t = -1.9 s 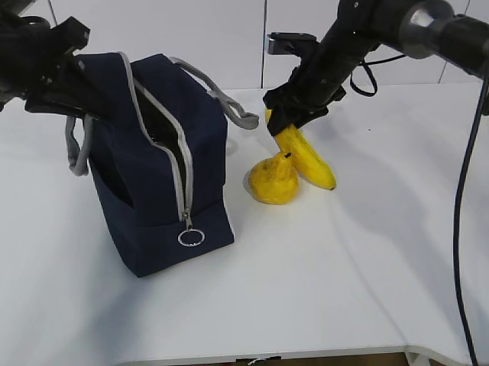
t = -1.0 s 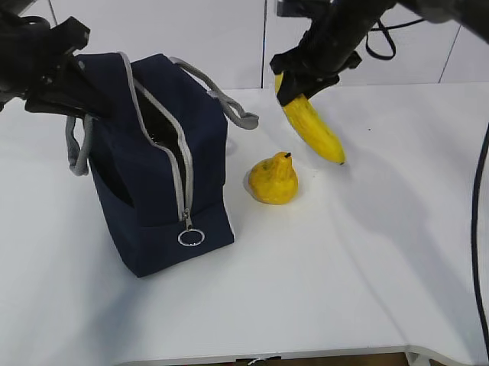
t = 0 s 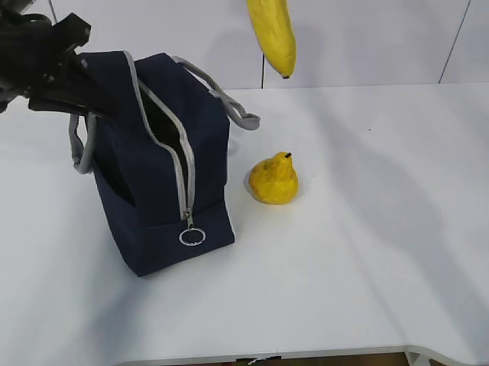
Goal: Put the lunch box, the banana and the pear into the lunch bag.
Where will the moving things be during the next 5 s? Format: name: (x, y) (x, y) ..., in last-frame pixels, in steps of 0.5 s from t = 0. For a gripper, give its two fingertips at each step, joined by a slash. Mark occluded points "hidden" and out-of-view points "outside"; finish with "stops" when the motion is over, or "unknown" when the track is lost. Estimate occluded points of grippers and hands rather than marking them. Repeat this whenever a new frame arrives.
navy lunch bag: (163, 160) (171, 152) stops
yellow banana: (270, 18) (220, 33) (184, 60) (177, 84) (181, 102) (182, 105) (182, 108) (183, 125) (184, 137) (184, 143) (184, 148)
robot's left gripper: (111, 111)/(112, 110) (126, 95)/(127, 94) stops
robot's right gripper: outside outside (152, 6)/(171, 16) (154, 46)/(171, 53) (156, 76)/(172, 81) (158, 84)/(173, 86) (161, 88)/(175, 89) (155, 108)/(169, 105) (155, 120)/(169, 115) (150, 127)/(164, 121) (149, 128)/(163, 122)

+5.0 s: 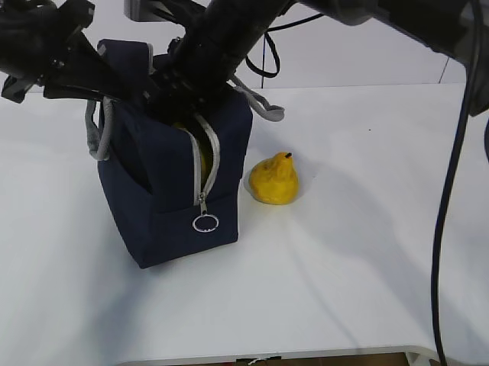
navy lunch bag: (173, 152) (172, 152) (169, 154) (163, 155) stops
robot's left gripper: (127, 94)/(128, 93) (127, 94)/(128, 94) (124, 98)/(125, 98) (109, 98)/(110, 97) stops
robot's right gripper: (149, 128)/(163, 122) (143, 129)/(168, 119) (157, 95)/(183, 84) (184, 32)/(214, 19) (260, 23)/(290, 12) (313, 70)/(341, 55) (336, 116)/(364, 96) (337, 171)/(363, 145) (321, 201)/(345, 172) (306, 187)/(331, 160) (300, 228)/(321, 200)

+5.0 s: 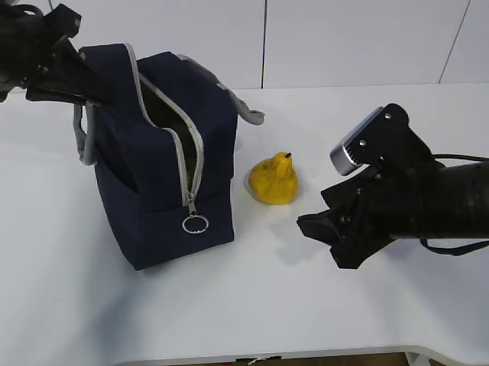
robot's right gripper: (300, 229)/(321, 201) (292, 200)/(313, 176) (289, 180)/(315, 166) (277, 177)/(308, 165) (268, 166)/(298, 155) (264, 175)/(293, 164) (261, 172)/(290, 160) (265, 171)/(288, 162) (268, 169)/(284, 163) stops

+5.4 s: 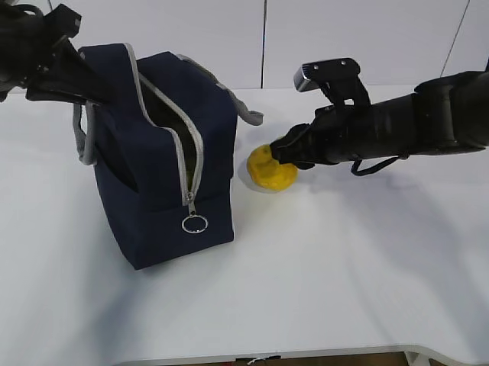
yellow pear: (273, 165) (294, 133) (301, 73) (242, 28) (203, 53) (173, 85) (171, 93) (168, 100) (168, 110) (184, 136) (191, 143)
robot's left gripper: (108, 98)/(109, 98) (108, 98)/(109, 97) (110, 93)/(111, 92) (110, 92)/(111, 92) (110, 93)/(111, 92) (112, 91)/(112, 90) stops
robot's right gripper: (270, 155)/(284, 149) (291, 129)/(306, 122) (302, 65)/(319, 58) (249, 3)/outside (179, 21)/(195, 12) (177, 75)/(188, 60) (168, 113)/(174, 92) (175, 120)/(174, 96) (173, 117)/(175, 92) (172, 119)/(175, 84) (196, 91)/(203, 57)

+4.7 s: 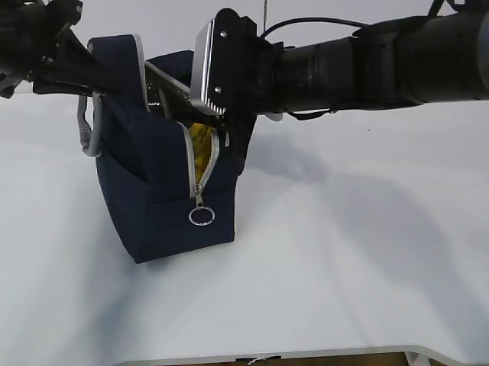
yellow pear: (189, 145) (192, 142) (192, 142) (192, 142) (192, 142) (192, 142) (192, 142) (192, 142) (193, 142) (193, 142) (199, 141)
robot's right gripper: (177, 116)/(179, 81) (204, 77)/(217, 45) (203, 38)/(229, 23) (218, 25)/(247, 15) (231, 12)/(259, 15) (226, 32)/(251, 38) (226, 45)/(248, 47) (220, 62)/(240, 65) (213, 74)/(234, 78) (214, 73)/(230, 75) (220, 77)/(220, 77)

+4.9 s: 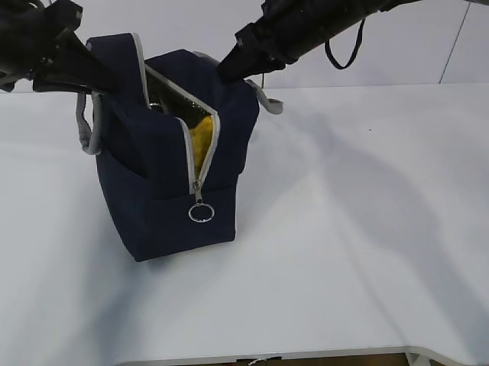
navy lunch bag: (171, 147) (195, 144) (218, 140) (248, 148) (283, 162) (288, 177) (288, 178) (289, 173) (291, 177) (293, 180) (293, 181)
yellow pear: (195, 141) (218, 139) (242, 138) (270, 153) (300, 175) (303, 190) (300, 191) (298, 183) stops
robot's left gripper: (114, 87)/(115, 86) (133, 90)/(134, 89) (150, 80)/(151, 80) (196, 80)/(196, 79) (229, 105)/(230, 104) (252, 132)/(252, 132) (244, 131)/(245, 132) (244, 130)/(245, 130) (243, 121)/(244, 122) stops
robot's right gripper: (220, 76)/(221, 76) (225, 76)/(226, 76) (251, 64)/(252, 64) (284, 61)/(285, 60) (320, 86)/(321, 85) (329, 108)/(330, 108) (334, 93)/(335, 93) (336, 89)/(337, 89) (328, 105)/(330, 105) (317, 108)/(338, 101) (321, 73)/(346, 65)

